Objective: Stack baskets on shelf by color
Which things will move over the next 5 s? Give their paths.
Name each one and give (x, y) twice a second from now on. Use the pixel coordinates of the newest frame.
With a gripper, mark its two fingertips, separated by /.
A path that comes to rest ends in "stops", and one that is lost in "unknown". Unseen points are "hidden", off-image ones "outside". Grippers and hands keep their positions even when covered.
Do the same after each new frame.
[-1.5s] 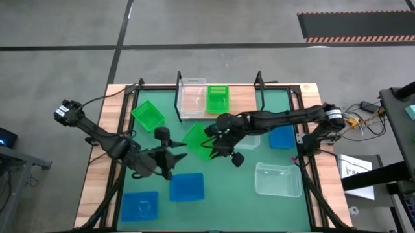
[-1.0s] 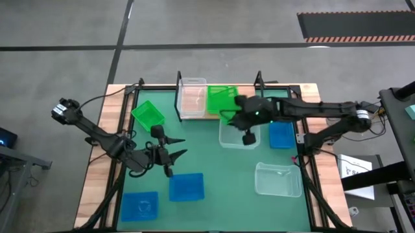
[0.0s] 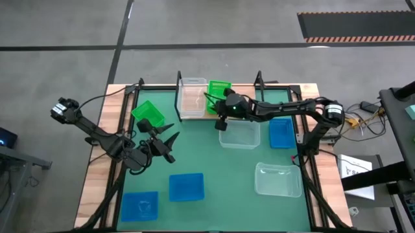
robot's left gripper: (174, 124)/(179, 131) (173, 124)/(178, 131) (174, 124)/(178, 131) (174, 124)/(178, 131) (174, 124)/(178, 131) (174, 124)/(178, 131) (174, 124)/(178, 131) (175, 126)/(179, 133) (184, 137)/(186, 145) stops
robot's right gripper: (211, 106)/(211, 106) (211, 105)/(211, 105) (211, 105)/(211, 105) (210, 107)/(210, 104) (212, 108)/(214, 102) (232, 99)/(233, 99) (230, 91)/(230, 91) (230, 94)/(230, 94) (229, 151)/(229, 151) (223, 165)/(220, 160) (210, 183)/(205, 178)

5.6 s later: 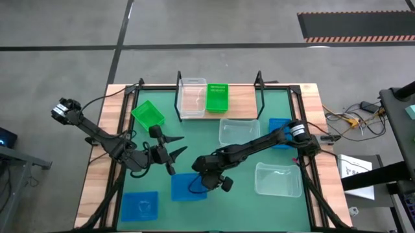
blue plastic basket: (189, 187) (189, 184) (196, 159) (202, 134) (226, 96) (242, 95) (241, 97) stops
robot's right gripper: (207, 186)/(202, 183) (206, 185)/(203, 184) (203, 184)/(203, 184) (212, 153)/(212, 153) (234, 104)/(234, 104) (243, 105)/(243, 105) (242, 107)/(242, 107) (243, 108)/(243, 108) (242, 109)/(242, 109) (242, 109)/(242, 109) (242, 109)/(243, 106)

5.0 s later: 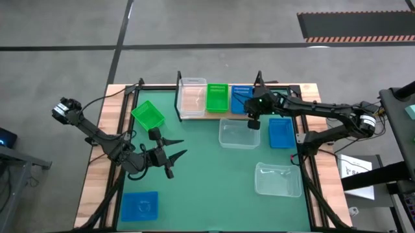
clear plastic basket: (239, 133) (239, 133) (239, 133) (239, 133) (239, 133) (237, 135) (234, 137) (230, 138) (219, 143) stops
robot's left gripper: (184, 141)/(187, 149) (184, 141)/(187, 149) (186, 142)/(188, 150) (211, 143)/(212, 152) (230, 140)/(230, 148) (231, 140)/(232, 147) (225, 151)/(225, 159) (219, 167)/(219, 175) (218, 166)/(219, 174) (223, 160)/(224, 167) (225, 159)/(226, 166)
robot's right gripper: (242, 109)/(243, 106) (242, 113)/(242, 109) (246, 142)/(246, 141) (263, 142)/(263, 141) (262, 139)/(263, 139) (254, 144)/(254, 143) (257, 140)/(257, 139) (257, 130)/(257, 129) (240, 157)/(240, 156) stops

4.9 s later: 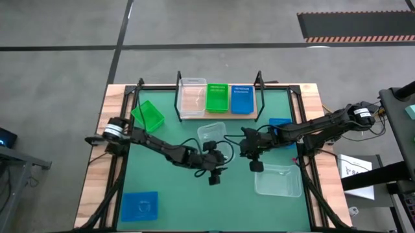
clear plastic basket: (216, 143) (217, 144) (216, 143) (203, 114) (196, 92) (195, 89) (193, 88) (193, 89) (193, 91) (193, 99) (193, 99)
robot's left gripper: (226, 159)/(226, 167) (225, 163)/(225, 163) (217, 162)/(217, 162) (203, 126)/(203, 126) (198, 103)/(198, 103) (199, 103)/(199, 103) (196, 102)/(196, 102) (196, 102)/(196, 102) (195, 103)/(195, 104) (195, 102)/(195, 105) (198, 100)/(198, 102)

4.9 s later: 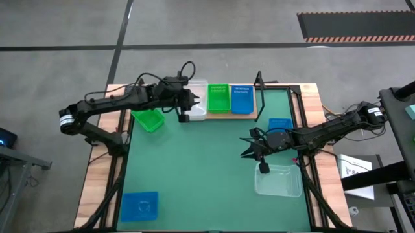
blue plastic basket: (281, 133) (281, 133) (281, 133) (281, 133) (281, 133) (281, 133) (281, 133) (281, 133) (281, 133) (281, 133) (267, 130)
robot's left gripper: (199, 98)/(199, 101) (198, 101)/(198, 101) (198, 103)/(198, 103) (199, 103)/(199, 103) (197, 102)/(197, 104) (202, 112)/(202, 118) (203, 143)/(204, 146) (200, 135)/(201, 139) stops
robot's right gripper: (241, 157)/(240, 156) (241, 157)/(240, 156) (241, 157)/(240, 156) (241, 157)/(240, 156) (241, 157)/(240, 156) (241, 157)/(241, 156) (240, 156)/(240, 155) (274, 148)/(274, 148) (276, 149)/(279, 144) (274, 151)/(276, 146) (274, 150)/(274, 150)

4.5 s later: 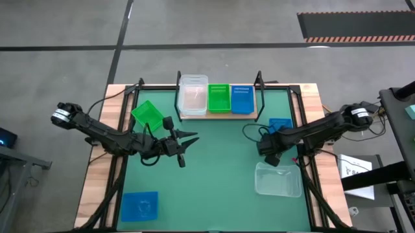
blue plastic basket: (281, 133) (267, 130) (253, 126) (239, 122) (241, 114) (243, 106) (244, 97) stops
robot's right gripper: (274, 151)/(276, 146) (274, 150)/(274, 150) (260, 158)/(260, 158) (238, 140)/(238, 140) (236, 116)/(236, 116) (238, 109)/(238, 109) (238, 109)/(238, 109) (238, 107)/(238, 104) (240, 104)/(241, 102) (239, 106)/(239, 106) (242, 112)/(242, 108)

